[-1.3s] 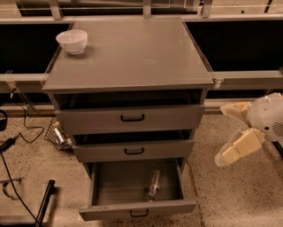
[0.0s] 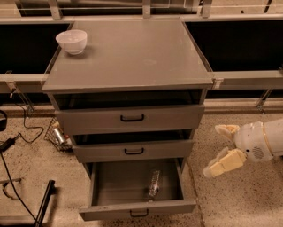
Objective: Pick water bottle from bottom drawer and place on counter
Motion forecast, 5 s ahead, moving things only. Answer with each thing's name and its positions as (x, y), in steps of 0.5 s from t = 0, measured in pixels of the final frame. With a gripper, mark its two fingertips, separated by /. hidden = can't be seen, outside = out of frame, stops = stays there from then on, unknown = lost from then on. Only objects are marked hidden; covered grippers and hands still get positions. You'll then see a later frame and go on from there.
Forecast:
robot gripper: (216, 128)/(206, 173) (212, 137)/(199, 180) (207, 145)/(193, 186) (205, 147)/(191, 186) (203, 149)/(188, 187) (198, 153)/(184, 189) (191, 158)/(179, 193) (189, 156)/(179, 192) (186, 152)/(181, 191) (184, 149)/(183, 190) (185, 148)/(182, 191)

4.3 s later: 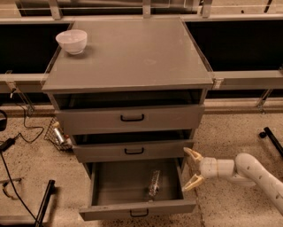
robot gripper: (184, 149)/(183, 190) (184, 149)/(182, 190) (186, 147)/(182, 191) (188, 148)/(182, 193) (190, 149)/(183, 193) (189, 149)/(183, 192) (189, 149)/(183, 191) (187, 149)/(183, 187) (187, 150)/(184, 184) (184, 152)/(187, 182) (179, 155)/(190, 181)

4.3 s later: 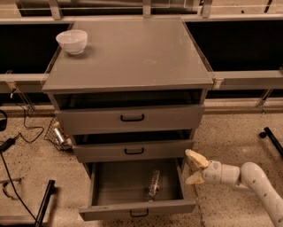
robot gripper: (186, 152)/(186, 182) (181, 154)/(189, 181) (175, 156)/(192, 180) (171, 158)/(194, 180) (171, 158)/(194, 180) (164, 163)/(191, 179) (160, 166)/(188, 179) (159, 167)/(187, 179) (159, 166)/(187, 178) (157, 168)/(183, 180) (154, 170)/(180, 181)

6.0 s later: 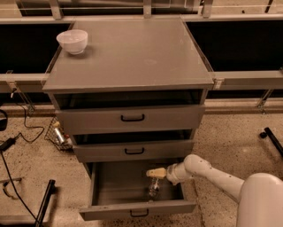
robot gripper: (147, 173)/(173, 185) (144, 176)/(170, 188) (142, 176)/(167, 189) (140, 176)/(164, 188) (138, 176)/(163, 188) (138, 177)/(162, 188) (137, 177)/(161, 188) (137, 178)/(161, 189) (136, 179)/(161, 189) (136, 179)/(160, 190) (138, 181)/(158, 189)

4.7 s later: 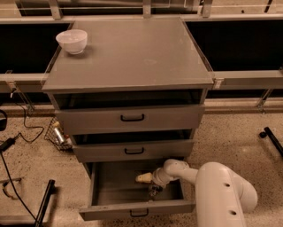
clear plastic water bottle: (154, 185) (152, 185) (152, 185) (151, 185) (150, 185) (149, 185) (148, 185) (148, 186) (148, 186) (147, 185) (145, 183)
robot gripper: (136, 179)/(160, 190) (140, 182)/(157, 188) (141, 183)/(156, 188) (140, 183)/(155, 188) (141, 184)/(155, 188) (141, 185)/(154, 188) (142, 185)/(153, 188) (141, 186)/(153, 188) (141, 185)/(153, 188) (140, 183)/(152, 186) (138, 181)/(150, 185)

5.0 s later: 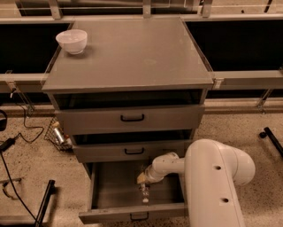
clear plastic water bottle: (145, 183) (145, 182) (148, 183) (155, 183) (164, 180) (164, 178) (164, 174) (166, 166) (166, 162) (167, 160) (170, 155)
robot gripper: (138, 181)/(150, 185) (138, 181)/(150, 184) (141, 182)/(154, 185) (149, 181)/(162, 185) (157, 179)/(171, 183) (157, 177)/(170, 181) (157, 172)/(171, 176) (158, 164)/(172, 169) (159, 160)/(174, 165) (159, 157)/(175, 163) (161, 152)/(178, 158)

